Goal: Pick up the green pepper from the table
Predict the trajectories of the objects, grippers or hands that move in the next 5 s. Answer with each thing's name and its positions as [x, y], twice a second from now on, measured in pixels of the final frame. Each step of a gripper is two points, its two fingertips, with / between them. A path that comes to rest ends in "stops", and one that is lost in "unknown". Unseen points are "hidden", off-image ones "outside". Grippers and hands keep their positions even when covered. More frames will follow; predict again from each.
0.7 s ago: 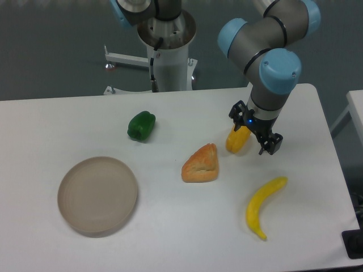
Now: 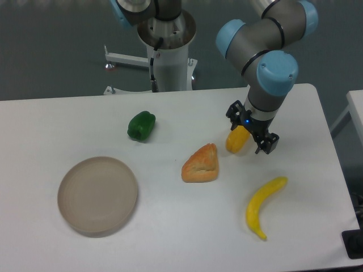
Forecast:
green pepper: [142, 126] [142, 126] [142, 126] [142, 126] [142, 126] [142, 126] [149, 128] [161, 133] [182, 136] [206, 139] [230, 143]
gripper: [257, 151]/[235, 129] [238, 133]/[217, 112] [196, 116]/[172, 100] [168, 128]/[142, 118] [158, 131]/[132, 120] [156, 128]/[130, 117] [151, 131]/[127, 121] [154, 133]/[150, 131] [206, 129]/[202, 128] [233, 141]/[229, 138] [237, 145]/[233, 142]

